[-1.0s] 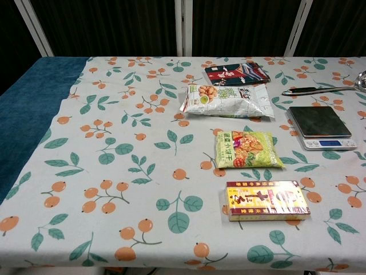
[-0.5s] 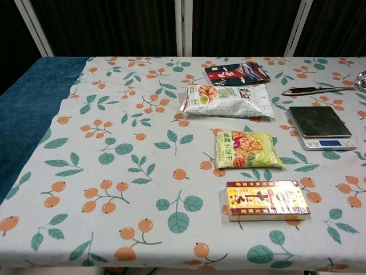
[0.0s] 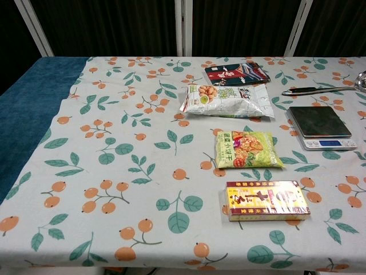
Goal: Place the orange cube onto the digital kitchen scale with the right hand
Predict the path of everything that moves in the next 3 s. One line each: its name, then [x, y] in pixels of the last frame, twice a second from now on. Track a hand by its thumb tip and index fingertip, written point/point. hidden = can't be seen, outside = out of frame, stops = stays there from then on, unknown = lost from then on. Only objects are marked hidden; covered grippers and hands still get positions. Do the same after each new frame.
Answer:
orange cube: hidden hidden hidden [353, 99] [341, 103] [331, 108] [331, 109]
five-fingered robot hand: outside outside outside [345, 113]/[339, 95] [330, 117]/[323, 100] [325, 120]/[303, 82] outside

